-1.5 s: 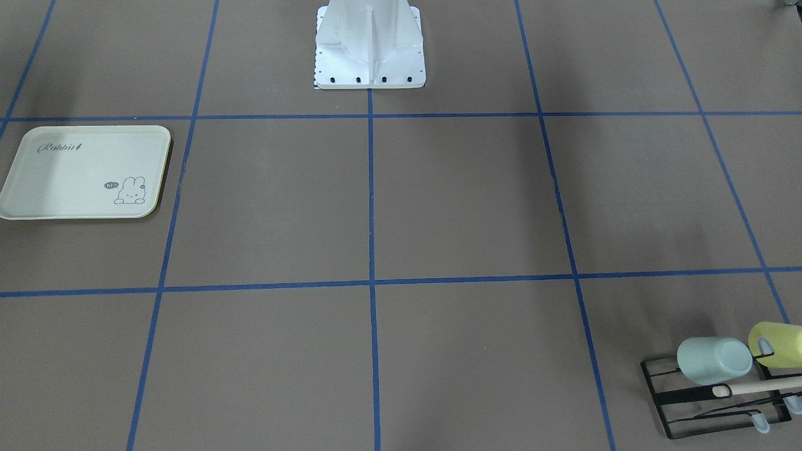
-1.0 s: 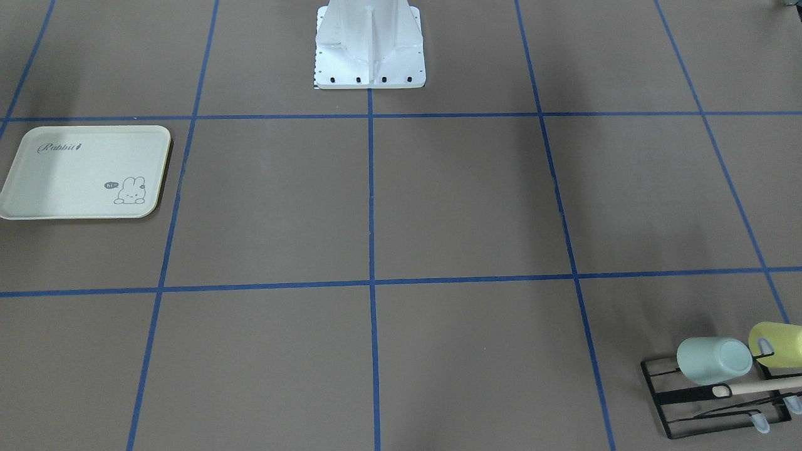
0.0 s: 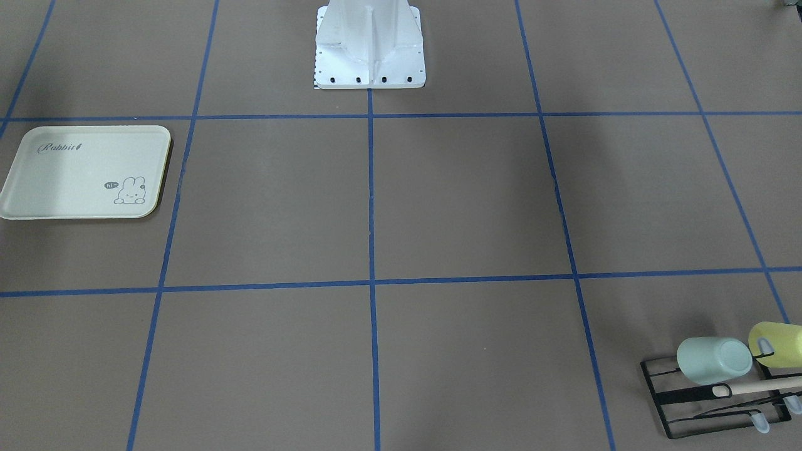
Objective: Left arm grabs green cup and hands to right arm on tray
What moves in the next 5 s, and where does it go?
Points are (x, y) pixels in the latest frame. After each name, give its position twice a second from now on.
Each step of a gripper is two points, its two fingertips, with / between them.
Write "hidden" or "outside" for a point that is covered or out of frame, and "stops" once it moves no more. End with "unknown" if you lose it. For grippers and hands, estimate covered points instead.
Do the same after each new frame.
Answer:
robot's left gripper: outside outside outside outside/(763, 318) (778, 346)/(718, 345) (765, 360)/(706, 358) (755, 359)/(697, 356) (754, 357)/(696, 354) (753, 356)/(696, 353) (747, 355)/(696, 352) (747, 352)/(697, 350)

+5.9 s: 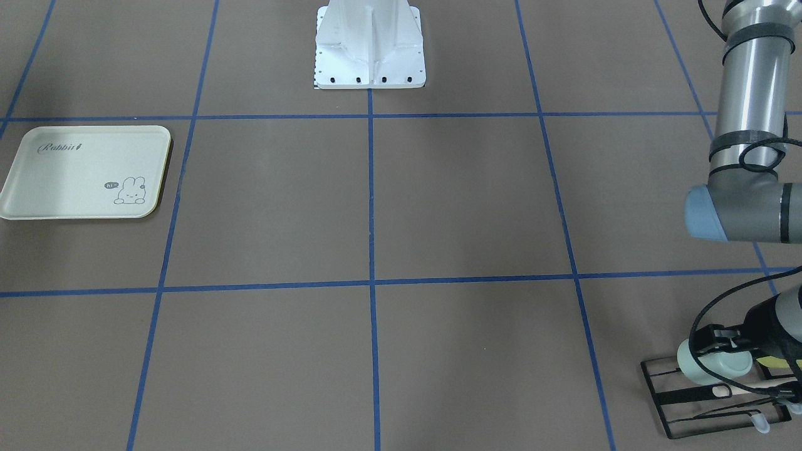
pale green cup: (714, 360) (722, 357) (729, 355) (737, 353) (753, 333) (739, 306) (696, 274) (623, 242) (542, 193) (482, 136) (428, 79)
robot's left gripper: (745, 353)/(696, 350) (739, 354)/(700, 352) (745, 356)/(704, 353) (764, 345)/(724, 342) (792, 324)/(749, 321) (786, 290)/(745, 290) (724, 258)/(689, 260) (647, 229)/(620, 231) (560, 178)/(539, 177) (500, 124)/(479, 118) (445, 65)/(422, 51)
robot's right gripper: outside outside outside outside outside outside outside outside (27, 156)/(3, 173) (112, 128)/(87, 159) (169, 79)/(151, 123)

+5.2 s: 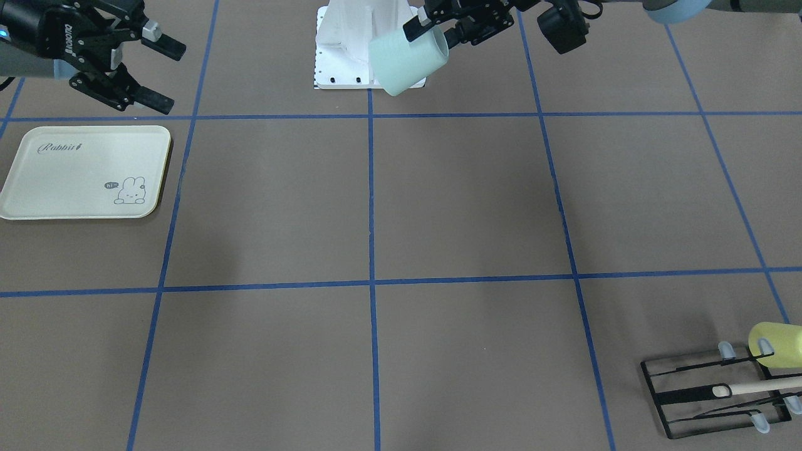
pale green cup: (409, 59) (390, 35) (372, 12) (360, 1) (354, 0) (352, 0) (351, 0) (351, 0) (348, 0) (344, 1) (327, 46)
robot's left gripper: (431, 49)/(407, 34) (404, 5)/outside outside outside outside outside outside outside outside outside outside
robot's right gripper: (184, 57)/(173, 108) outside/(238, 57) outside/(288, 17) outside/(316, 3) outside outside outside outside outside outside outside

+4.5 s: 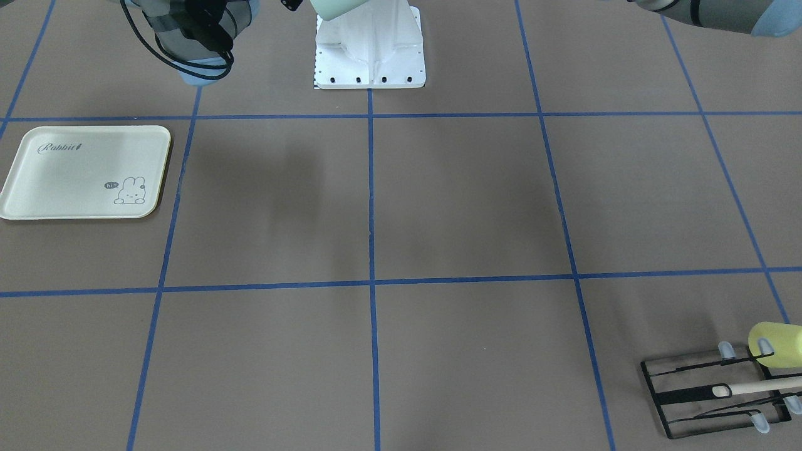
pale green cup: (345, 0) (328, 46) (311, 91) (275, 135) (191, 175) (106, 215) (37, 223) (5, 201) (1, 174) (17, 162) (47, 164)
robot's left gripper: outside outside (411, 17)/outside (470, 84)/(436, 61) (569, 137)/(531, 117) (708, 177)/(657, 161) (771, 169)/(719, 158) (800, 160)/(747, 148) outside/(759, 139) outside/(756, 138) (797, 143)/(751, 135)
robot's right gripper: outside outside (316, 52)/(316, 54) (290, 130)/(289, 131) (225, 194)/(224, 195) (134, 230)/(132, 230) (59, 219)/(57, 219) (5, 195)/(3, 196) outside (11, 159)/(9, 159) (59, 166)/(57, 166)

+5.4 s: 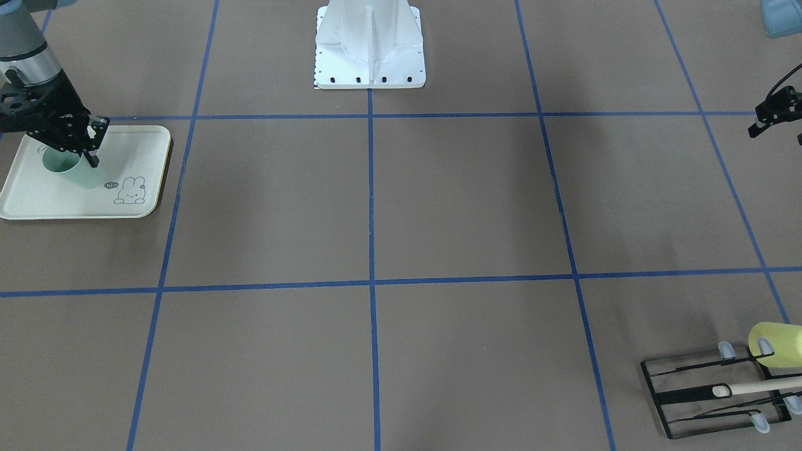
pale green cup: (74, 165) (84, 163) (93, 162) stops
robot's left gripper: (797, 143)/(752, 135) (798, 143)/(752, 135) (798, 143)/(752, 136) (798, 143)/(752, 135) (798, 142)/(753, 135) (799, 142)/(754, 134) outside/(770, 134) outside/(787, 133) outside/(788, 130) outside outside
robot's right gripper: (96, 166)/(94, 166) (110, 163)/(107, 163) (127, 160)/(94, 162) (114, 148)/(66, 153) (57, 145)/(3, 155) outside outside outside stops

